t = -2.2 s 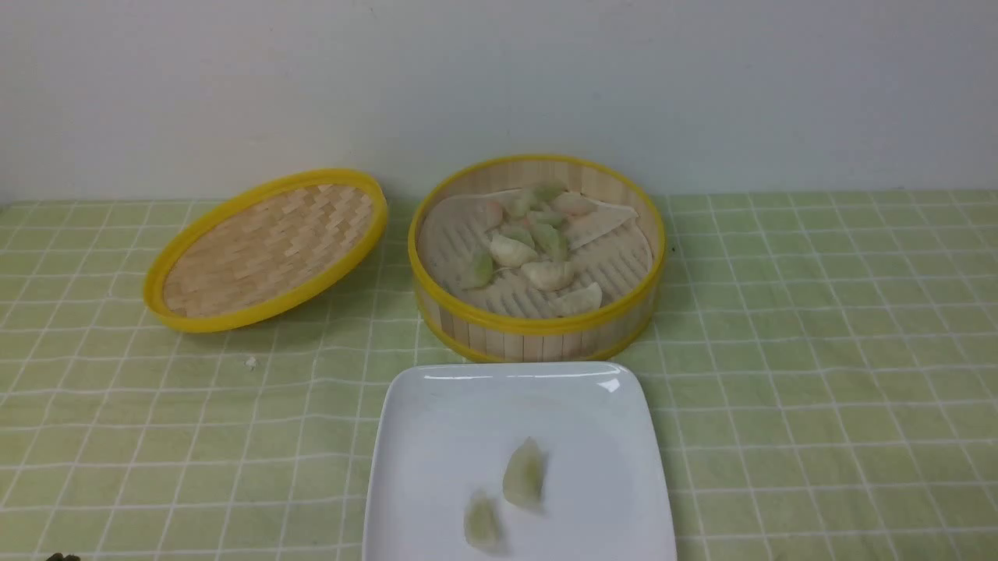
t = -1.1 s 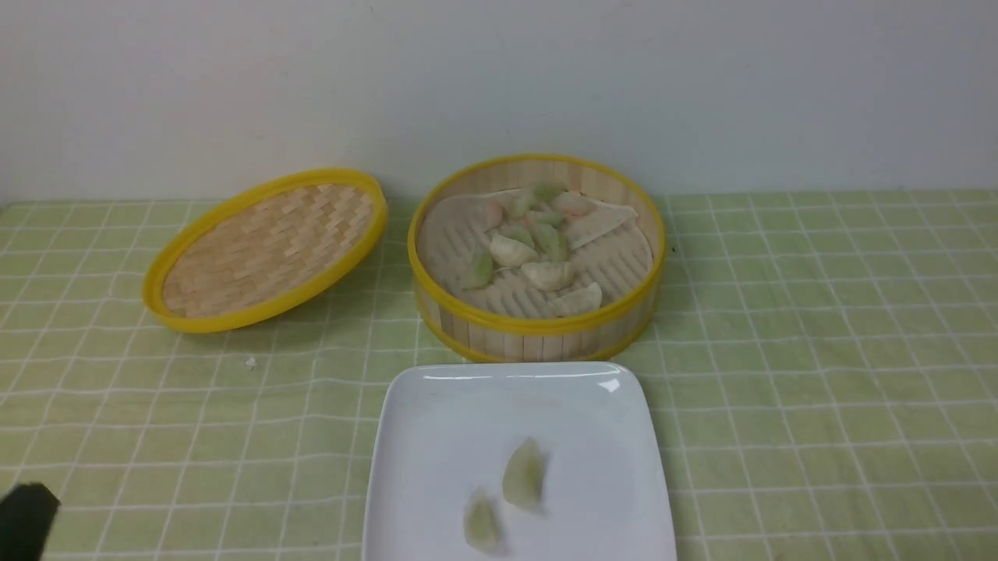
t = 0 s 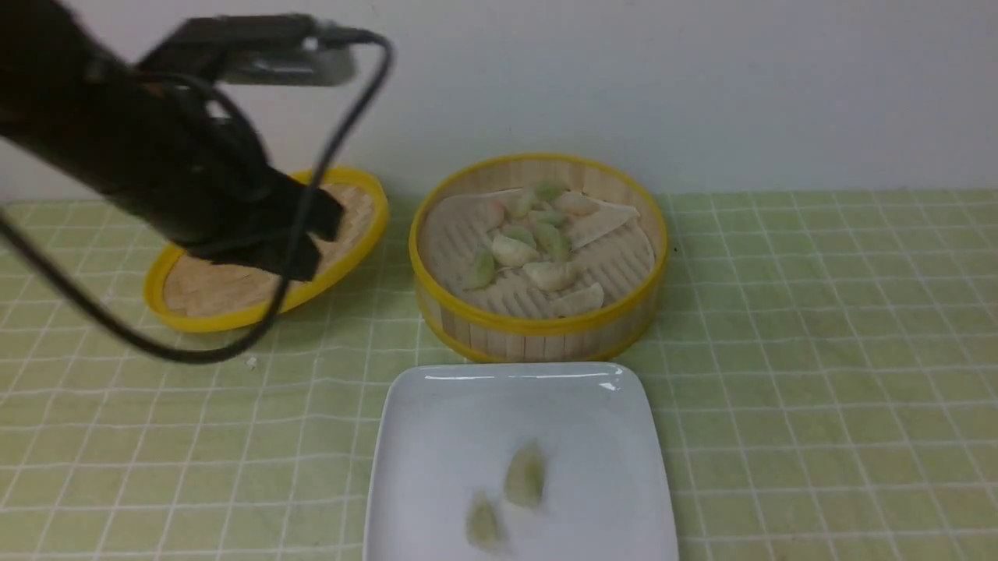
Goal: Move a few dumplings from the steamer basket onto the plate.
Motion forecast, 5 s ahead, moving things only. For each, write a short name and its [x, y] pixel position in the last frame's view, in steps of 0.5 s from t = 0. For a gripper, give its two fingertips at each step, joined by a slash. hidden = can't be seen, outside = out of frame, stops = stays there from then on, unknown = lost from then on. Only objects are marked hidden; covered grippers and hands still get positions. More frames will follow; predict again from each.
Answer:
green dumpling: [479, 270] [479, 270] [479, 270] [472, 331] [465, 393] [462, 448] [468, 465] stops
robot's left gripper: [313, 265]/[313, 265] [478, 228]/[478, 228] [477, 239]/[489, 244] [472, 273]/[487, 279] [468, 254]/[488, 261] [456, 442]/[486, 461] [399, 378]/[404, 381] [224, 383]/[224, 383] [162, 368]/[162, 368] [136, 351]/[136, 351] [126, 344]/[126, 344]
robot's right gripper: outside outside outside outside outside outside [764, 206]/[765, 206] [604, 227]/[631, 213] [553, 289]/[600, 260] [567, 316]/[590, 305] [568, 183]/[584, 176]

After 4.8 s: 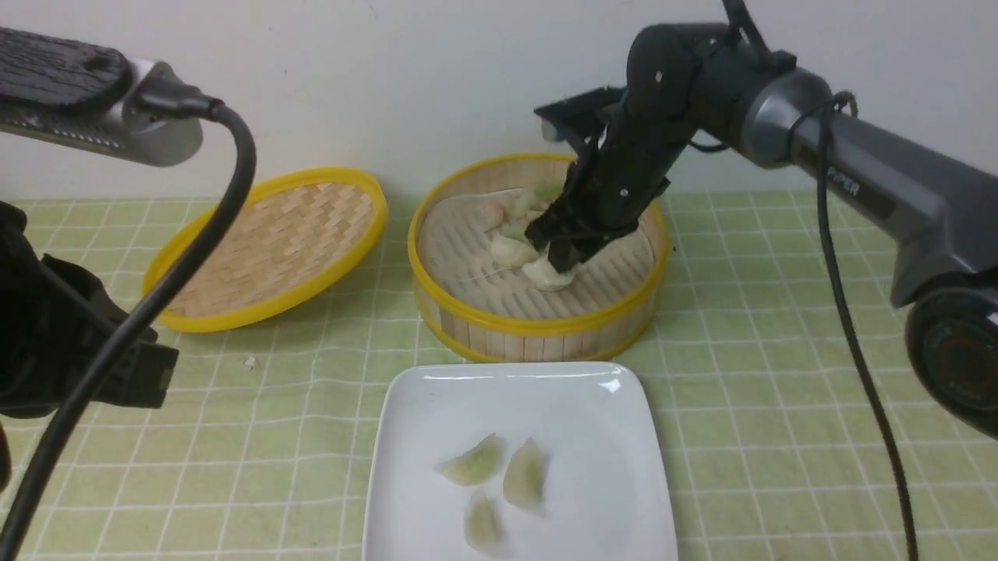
pale pinkish dumpling: [557, 266] [589, 360] [611, 421] [576, 414] [591, 413] [591, 413] hidden [591, 413] stops
pale pinkish dumpling: [547, 274] [547, 274] [547, 274] [548, 274] [555, 261] [572, 193] [568, 394] [558, 467] stops
white dumpling: [511, 249] [511, 249] [511, 249] [511, 249] [507, 253] [482, 273] stops
green dumpling: hidden [550, 242] [550, 242] [550, 242] hidden [530, 245] stops
robot's left gripper: [133, 350]/[133, 350] [118, 339]/[118, 339] [118, 339]/[118, 339] [118, 339]/[118, 339] [118, 339]/[118, 339] [118, 339]/[118, 339] [118, 339]/[118, 339] [118, 339]/[118, 339] [124, 331]/[124, 331] [107, 295]/[107, 295] [43, 475]/[43, 475]
robot's right gripper: [558, 262]/[573, 255] [605, 343]/[622, 336] [566, 419]/[610, 401] [540, 240]/[594, 221] [537, 271]/[568, 259] [551, 180]/[564, 176] [572, 433]/[586, 425] [551, 362]/[596, 337] outside outside outside

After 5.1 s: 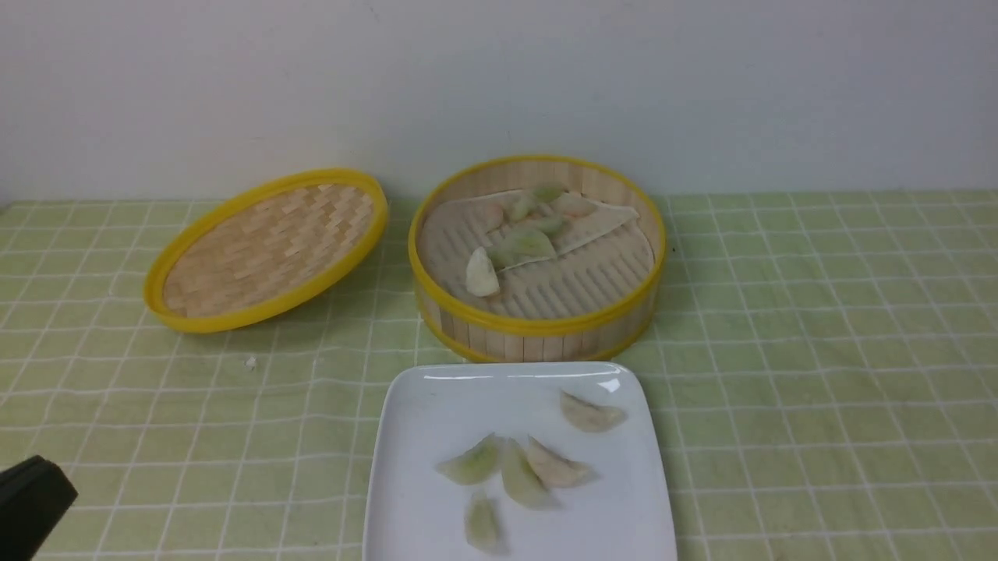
robot's left gripper: [64, 488]/[64, 488] [85, 502]/[85, 502] [77, 559]/[77, 559] outside stops

